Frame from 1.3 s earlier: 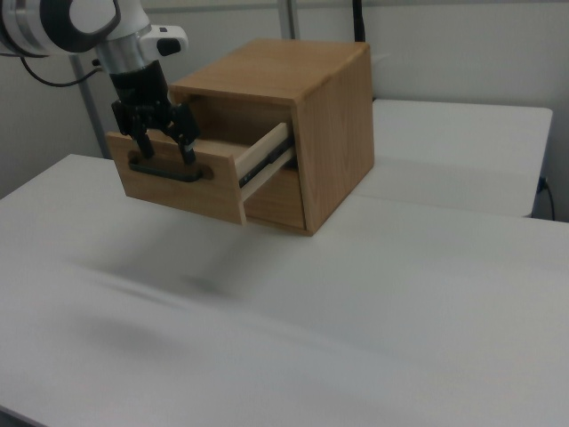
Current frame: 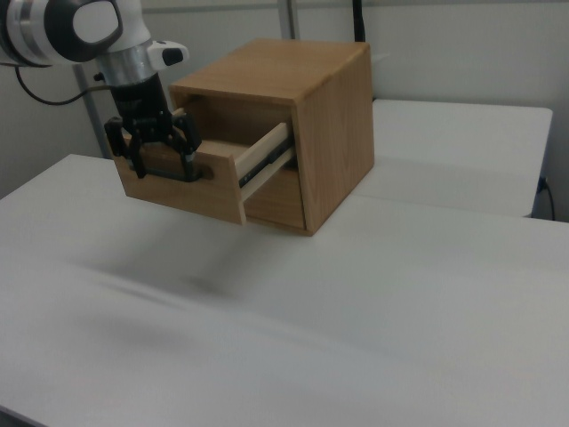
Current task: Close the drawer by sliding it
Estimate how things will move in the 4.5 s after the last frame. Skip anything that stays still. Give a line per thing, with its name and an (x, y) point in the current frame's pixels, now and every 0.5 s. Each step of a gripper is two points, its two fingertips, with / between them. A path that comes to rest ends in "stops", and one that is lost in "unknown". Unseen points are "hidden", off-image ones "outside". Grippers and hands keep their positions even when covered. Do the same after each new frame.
wooden drawer with black handle: (208, 162) (209, 161) (211, 160) (218, 154) (231, 143) (240, 135) stops
gripper: (188, 173)/(145, 176) (159, 192)/(143, 192) (152, 189)/(151, 189) (175, 183)/(175, 183) (211, 155)/(211, 155) (234, 139)/(234, 139) (237, 136)/(237, 136) (204, 150)/(201, 149) (166, 156)/(144, 144) (189, 152)/(156, 142)

